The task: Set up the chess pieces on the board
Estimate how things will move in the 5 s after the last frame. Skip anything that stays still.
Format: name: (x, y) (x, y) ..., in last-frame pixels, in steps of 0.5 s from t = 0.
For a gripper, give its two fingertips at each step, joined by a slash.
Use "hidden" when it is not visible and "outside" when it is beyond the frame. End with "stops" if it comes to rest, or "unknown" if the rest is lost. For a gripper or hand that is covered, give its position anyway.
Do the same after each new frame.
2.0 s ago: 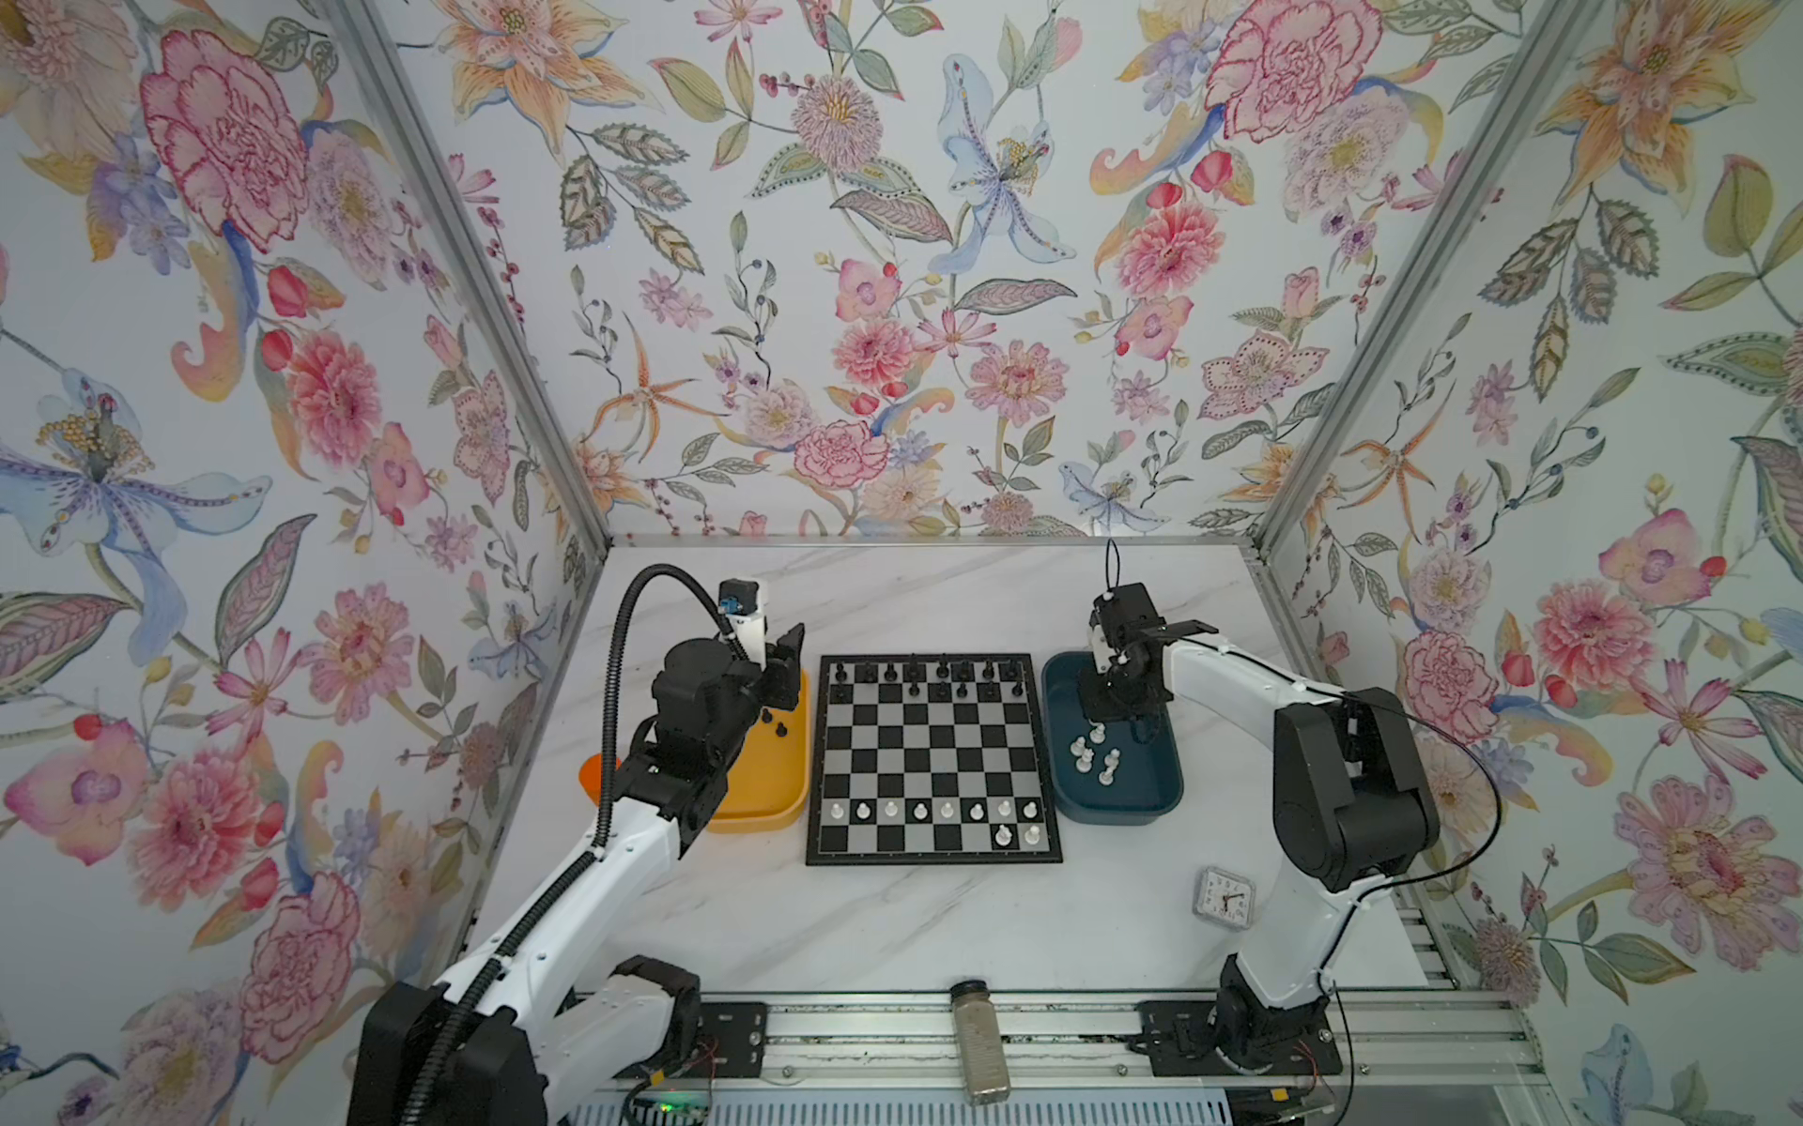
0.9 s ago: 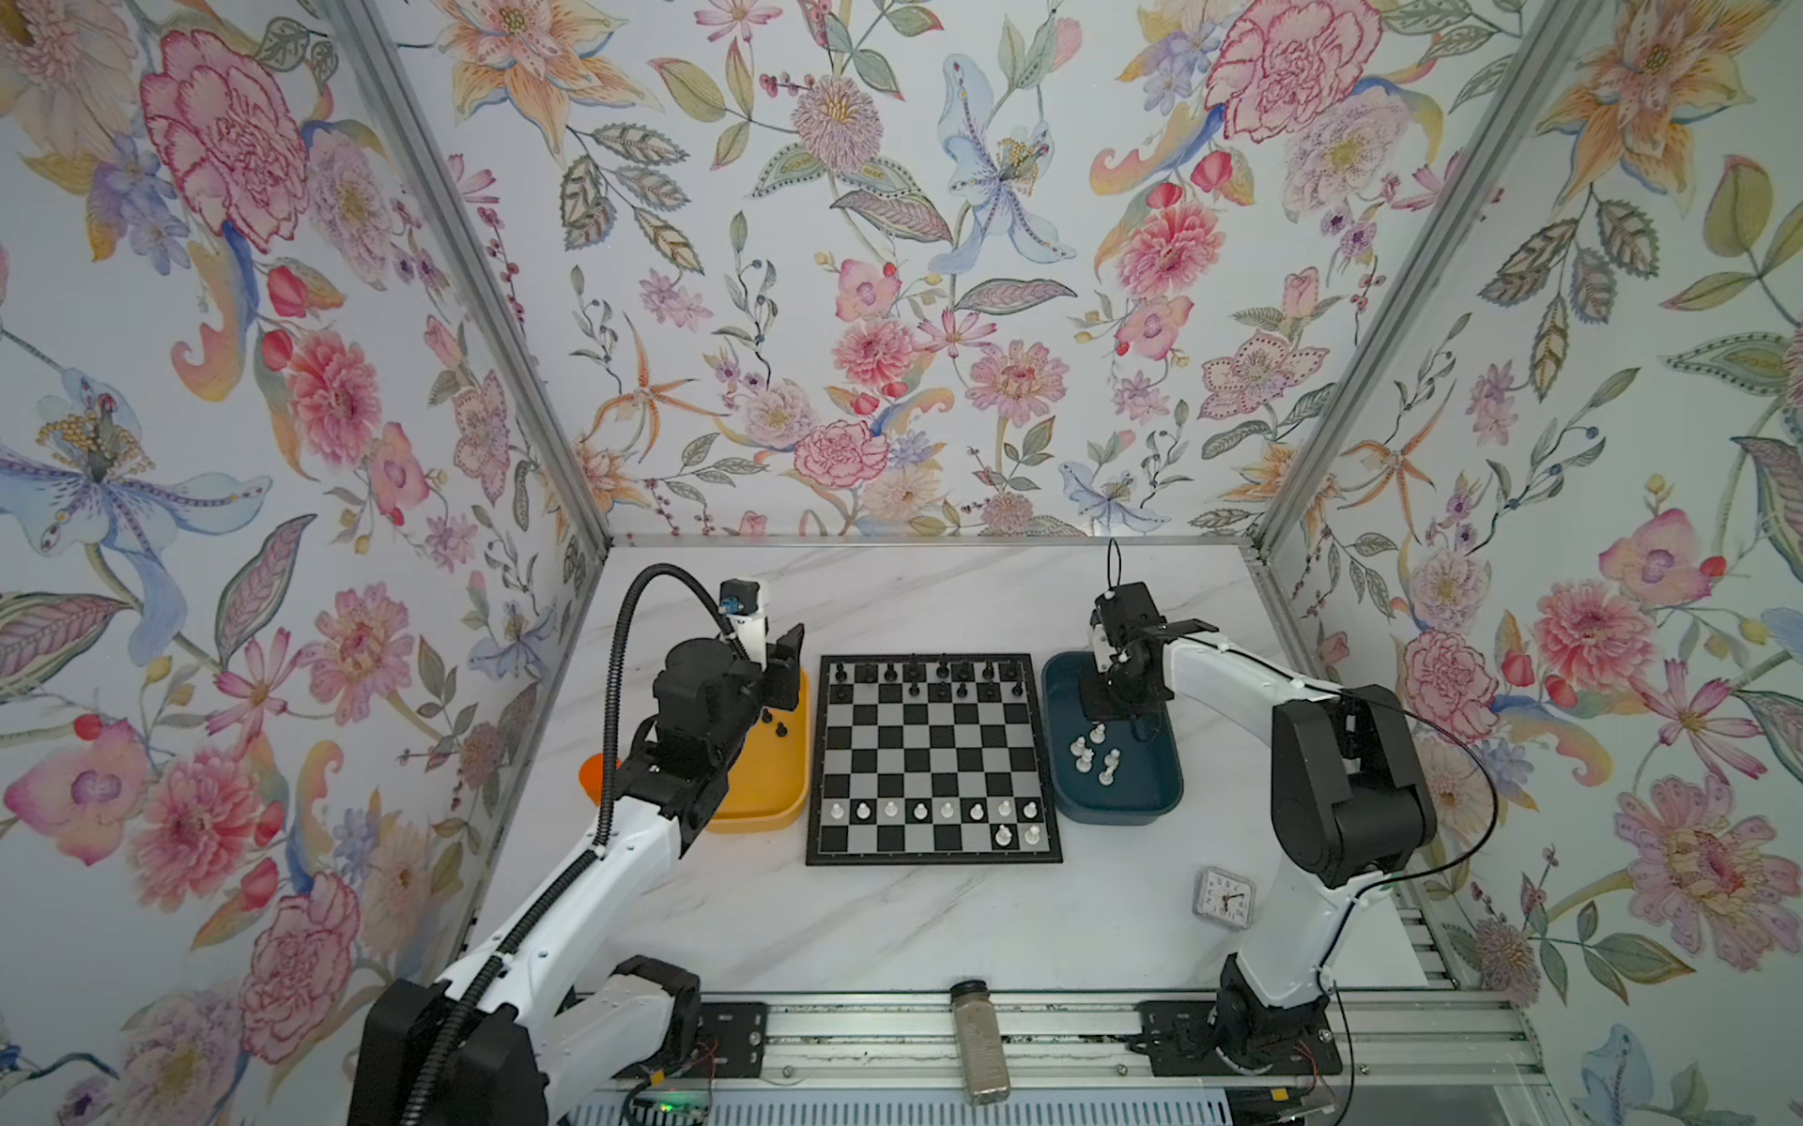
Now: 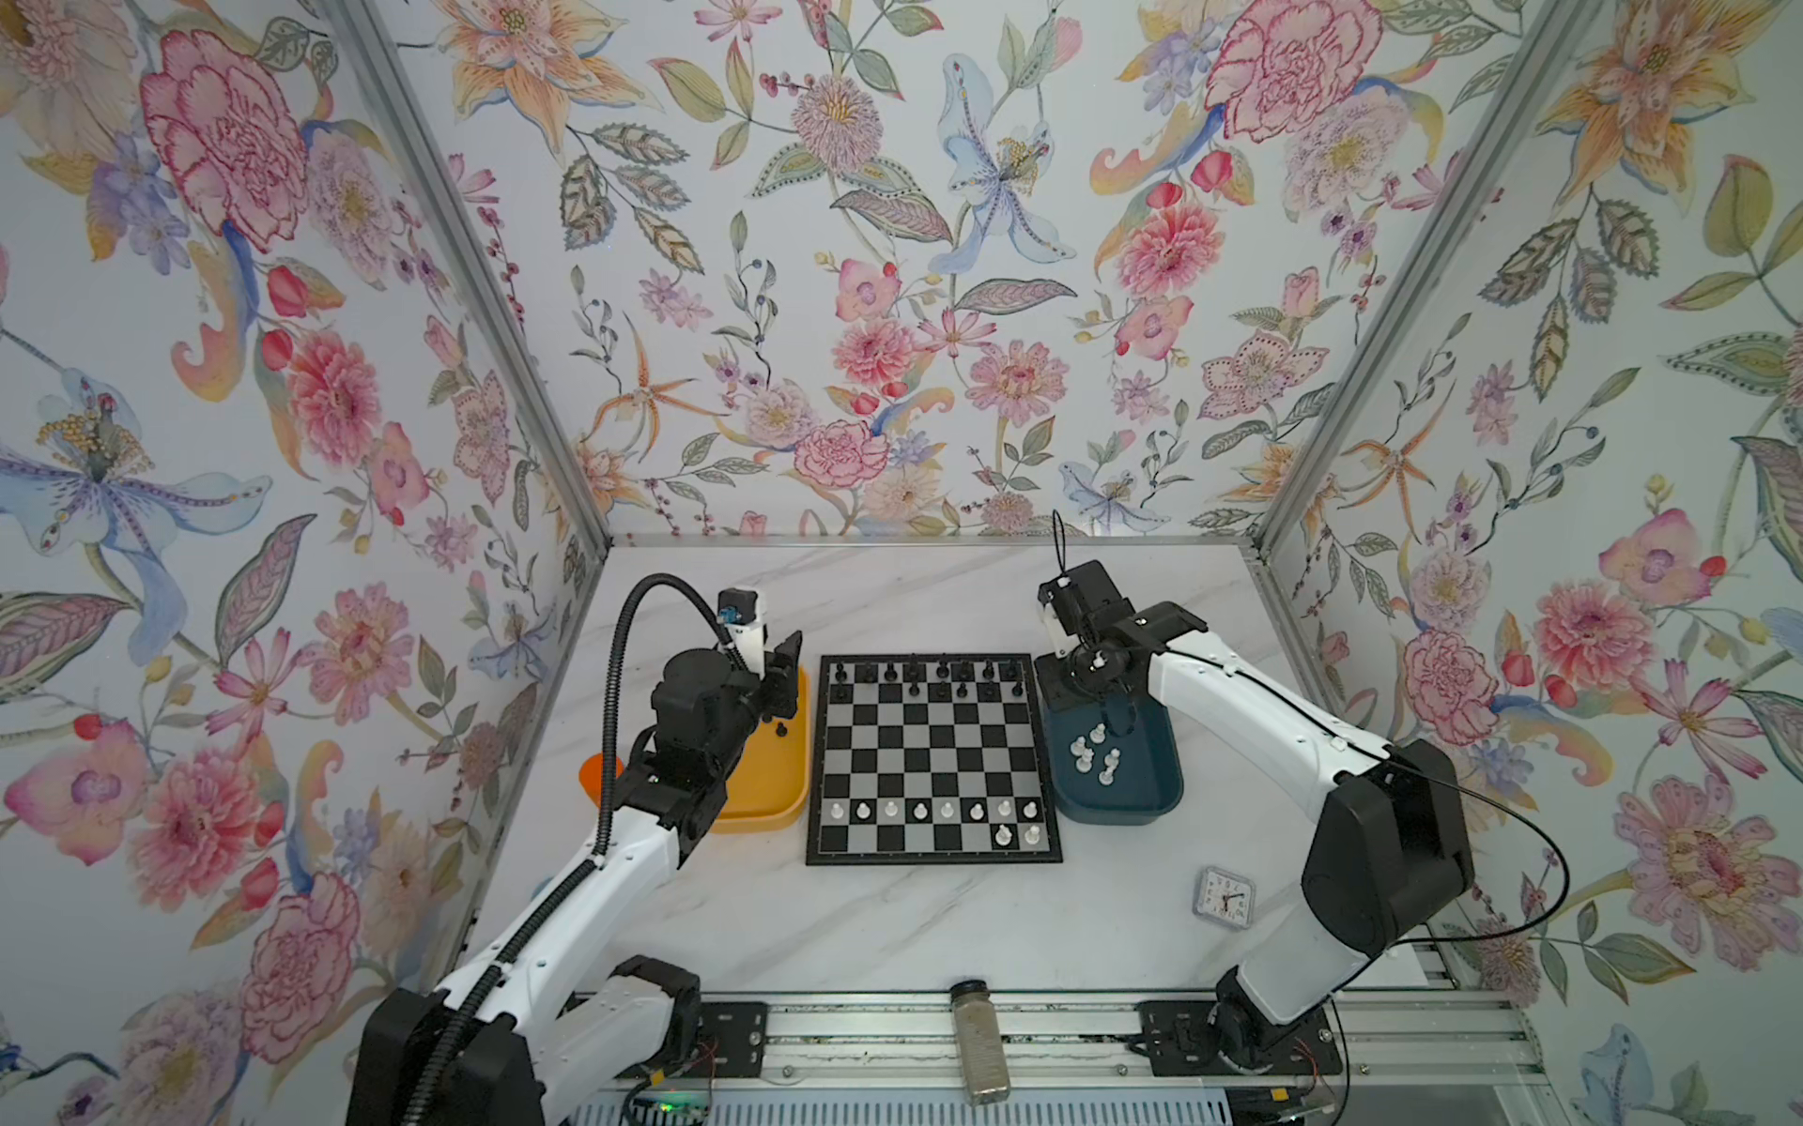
robot's right gripper: (1056, 688)/(1063, 685) (985, 758)/(991, 755) (960, 816)/(966, 811) (946, 836)/(952, 832) (944, 836)/(950, 831) (947, 837)/(953, 833) (946, 836)/(952, 832) (946, 834)/(952, 830) (944, 841)/(960, 831) (947, 816)/(970, 802) (1073, 705)/(1101, 700)

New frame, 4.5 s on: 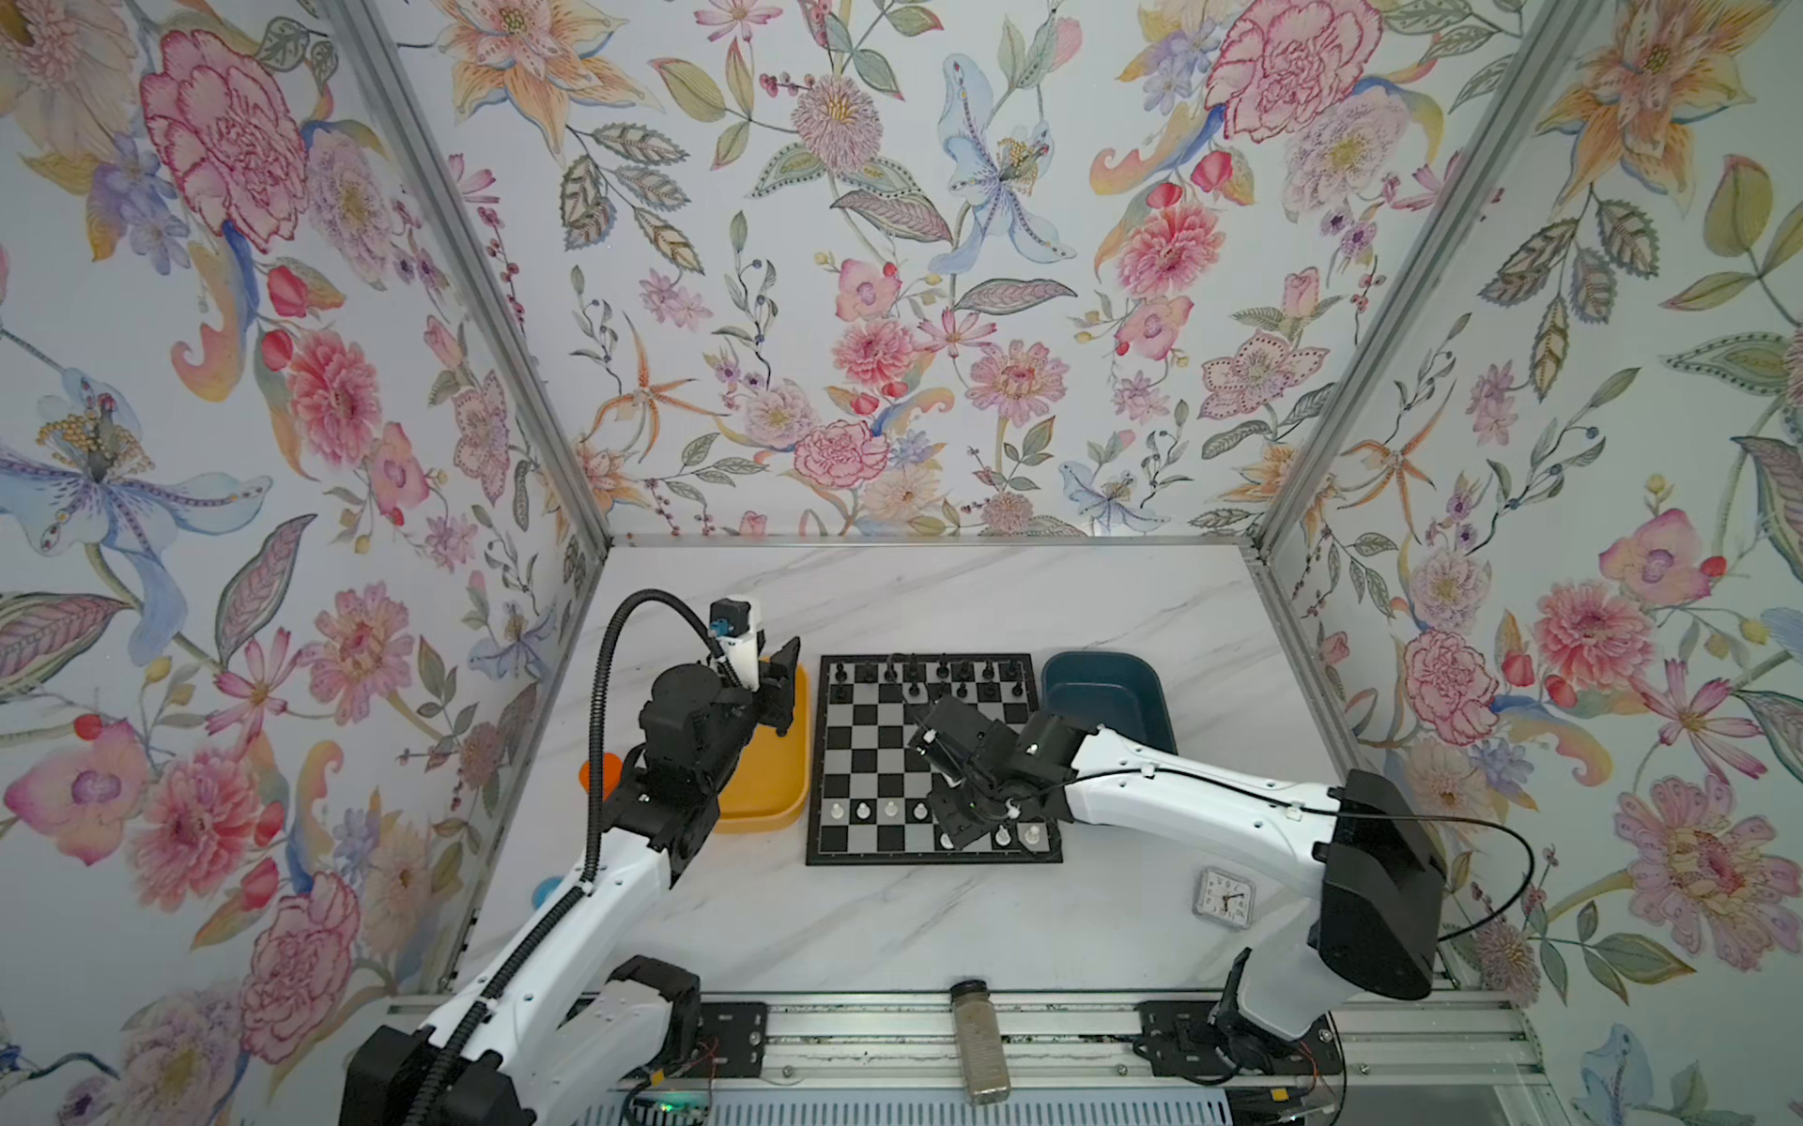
robot's right gripper: (947, 816)/(970, 802) (1073, 705)/(1101, 700) (1099, 718)/(1127, 716) (1092, 724)/(1117, 723) (1096, 730)/(1111, 729) (1096, 729)/(1106, 728) (1095, 728)/(1105, 728) (1095, 728)/(1105, 728) (1097, 732)/(1099, 732) (1092, 716)/(1095, 716) (1019, 744)/(1021, 743)

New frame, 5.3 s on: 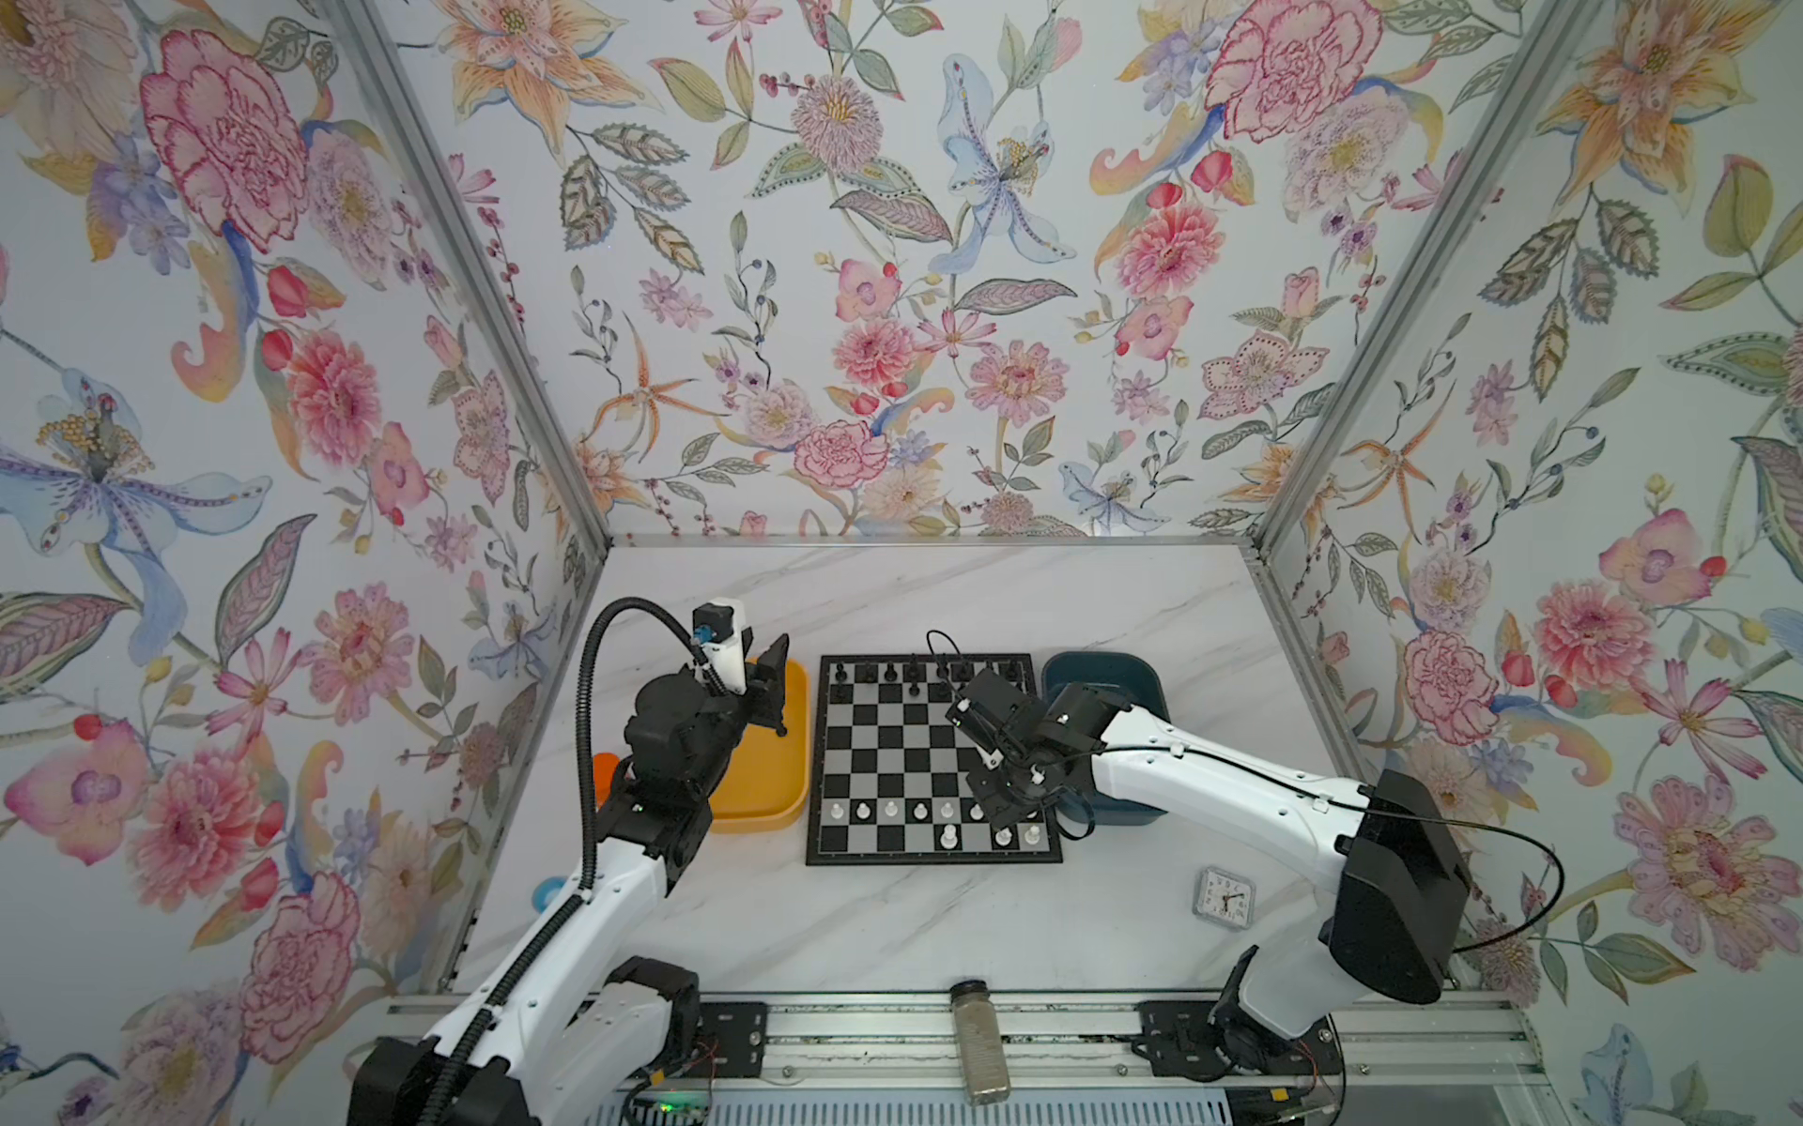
robot's left gripper: (752, 632)/(786, 638) (752, 630)/(785, 636) (752, 632)/(786, 638) (751, 631)/(785, 637) (751, 631)/(785, 637) (751, 631)/(785, 637) (751, 631)/(785, 638) (751, 631)/(786, 638) (739, 632)/(776, 634) (719, 678)/(755, 678) (739, 699)/(769, 699)
robot's right gripper: (1001, 797)/(1004, 796) (984, 829)/(987, 828) (976, 841)/(978, 839) (975, 841)/(977, 839) (974, 838)/(977, 837) (972, 838)/(978, 835) (962, 837)/(980, 827) (995, 778)/(1018, 770) (1064, 715)/(1091, 710) (1085, 692)/(1112, 690) (1085, 694)/(1110, 693)

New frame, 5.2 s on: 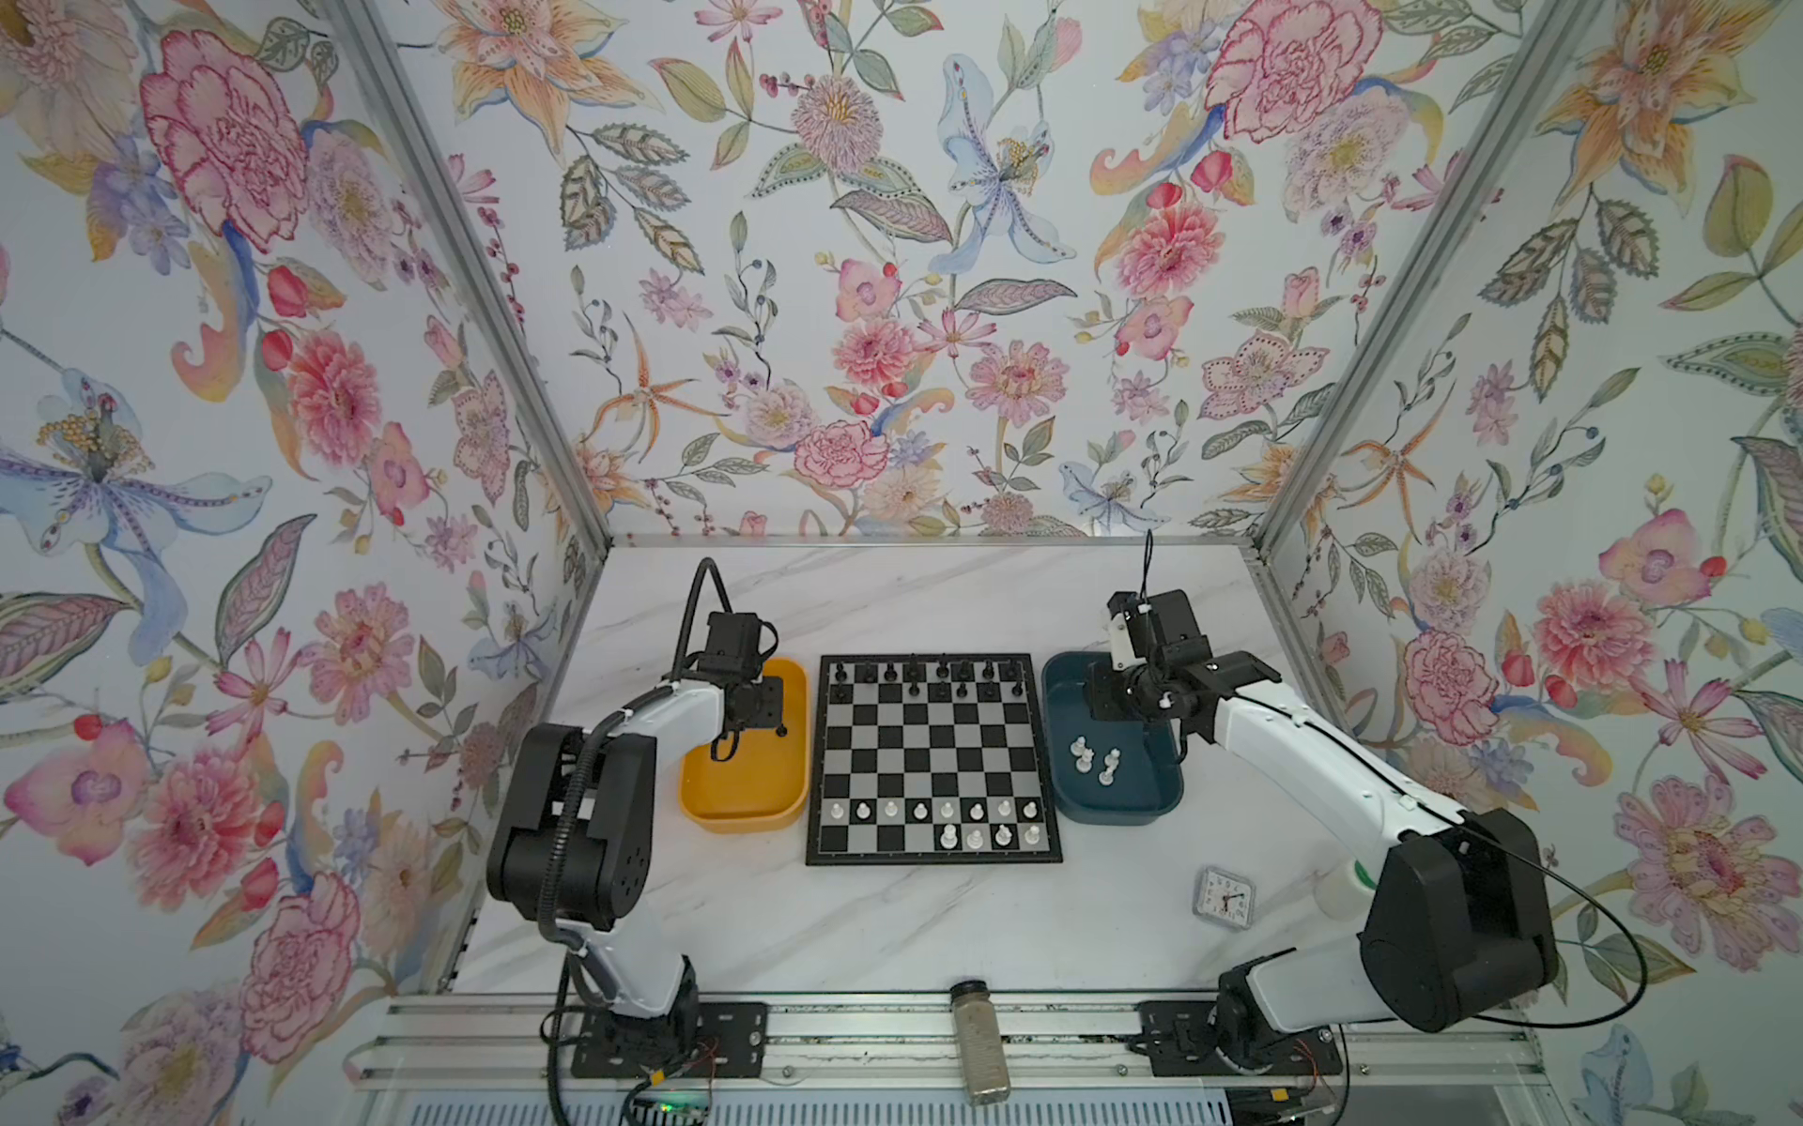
robot's left gripper: (743, 703)/(770, 702) (747, 703)/(769, 703) (749, 706)/(767, 706) (755, 709)/(770, 709) (762, 712)/(768, 712) (762, 711)/(767, 711) (780, 650)/(786, 650) (848, 656)/(853, 657) (880, 668)/(885, 670) (899, 675)/(904, 676) (893, 681)/(897, 682)

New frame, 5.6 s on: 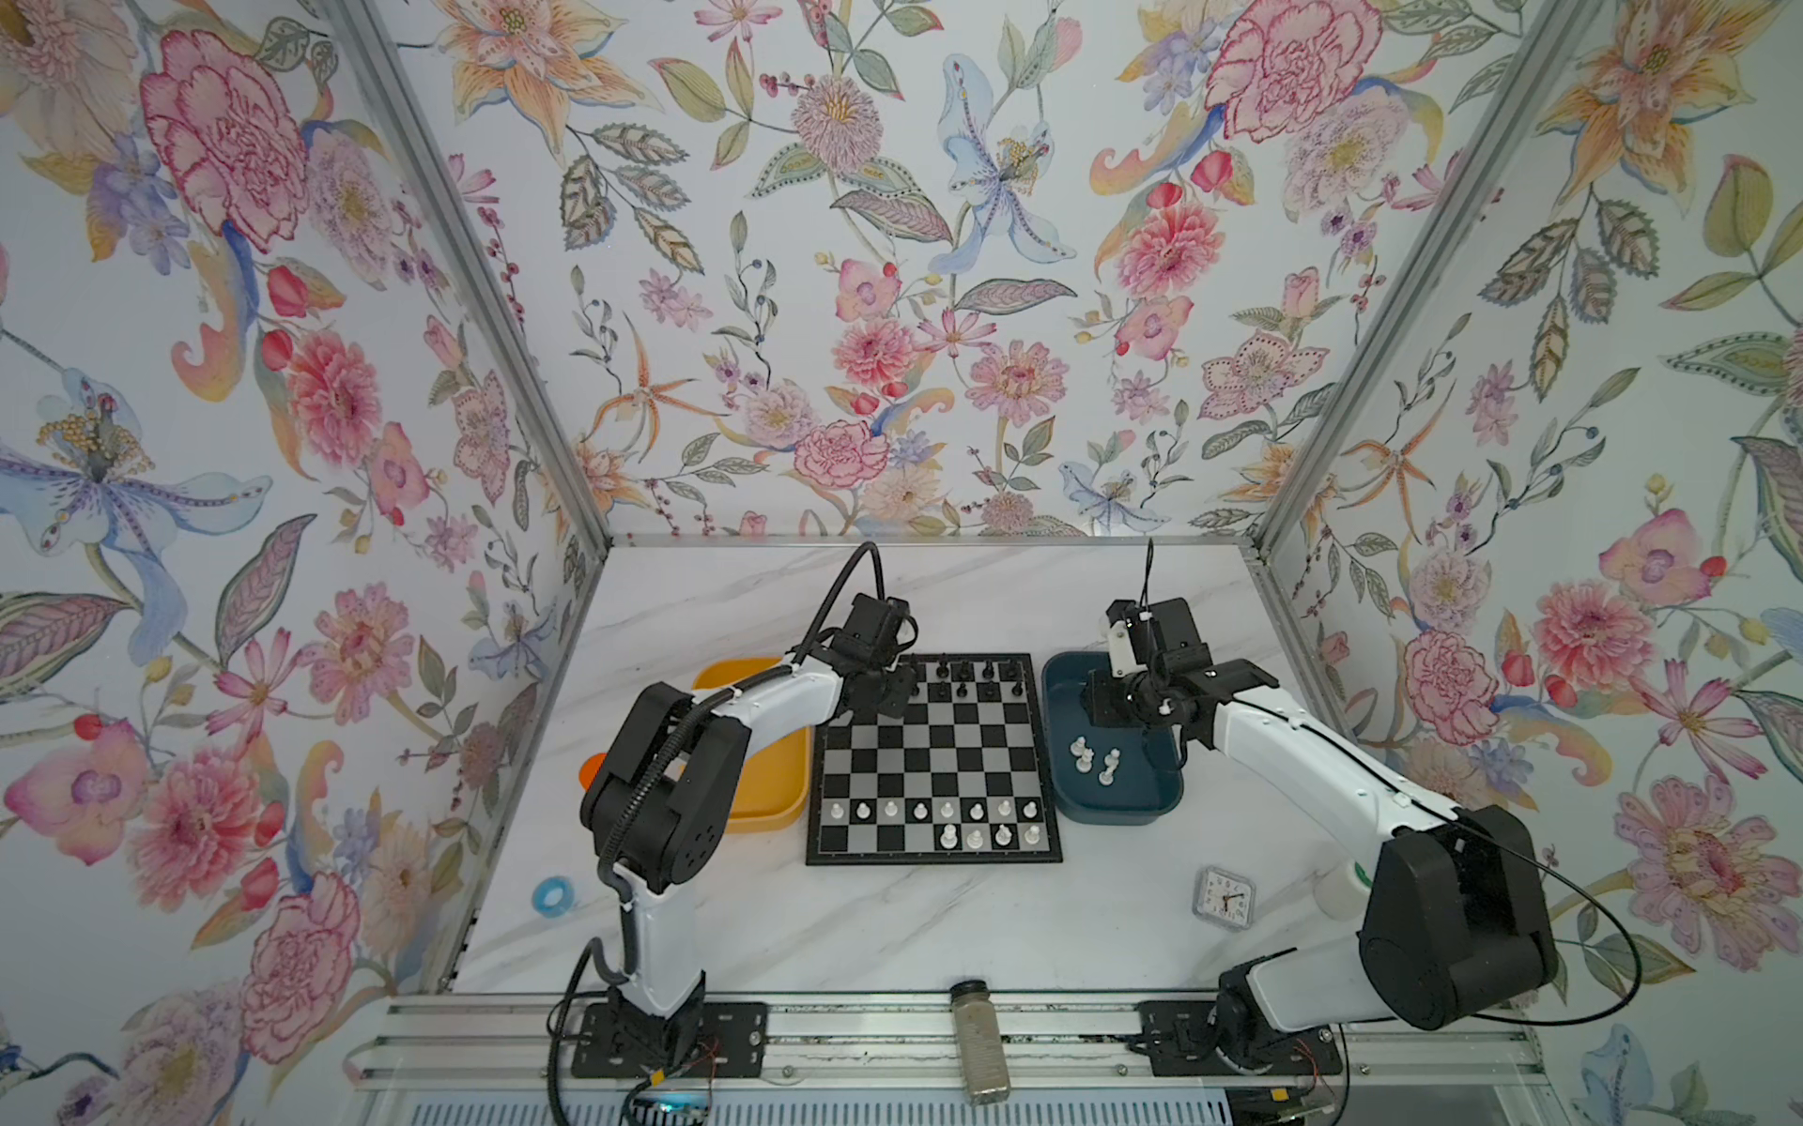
robot's left gripper: (890, 686)/(894, 688) (889, 690)/(894, 692) (890, 689)/(895, 691) (885, 688)/(898, 692) (884, 689)/(898, 694) (879, 655)/(896, 661) (824, 630)/(855, 639) (766, 622)/(804, 629) stops
robot's right gripper: (1082, 700)/(1106, 700) (1082, 700)/(1105, 700) (1082, 700)/(1105, 700) (1082, 700)/(1105, 701) (1082, 700)/(1106, 701) (1085, 710)/(1109, 710) (1086, 744)/(1112, 743) (1080, 763)/(1106, 759) stops

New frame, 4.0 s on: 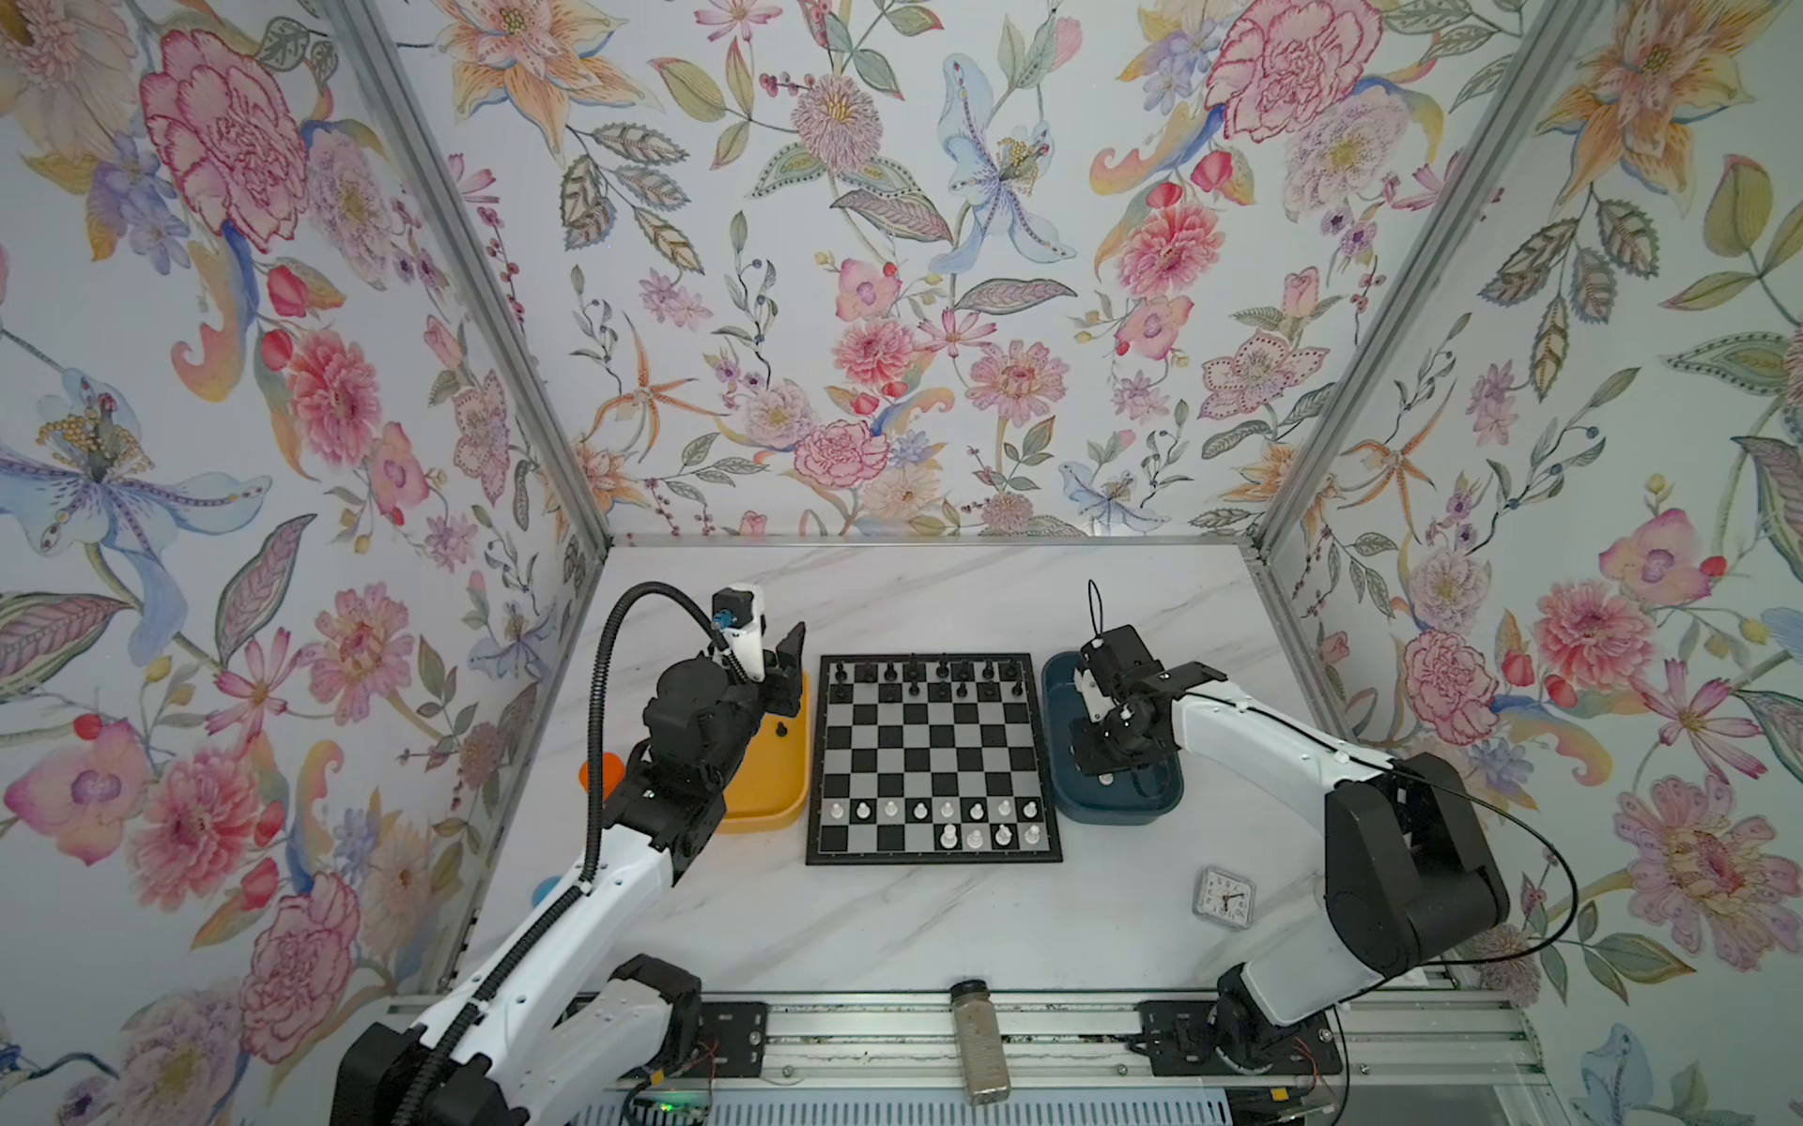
robot's right gripper: (1079, 762)/(1104, 758) (1080, 757)/(1100, 754) (1081, 756)/(1096, 754) (1080, 754)/(1093, 752) (1082, 756)/(1090, 755) (1086, 747)/(1092, 746) (1059, 709)/(1065, 707) (959, 791)/(964, 787) (921, 818)/(927, 814) (917, 828)/(922, 824) (918, 832)/(923, 828)

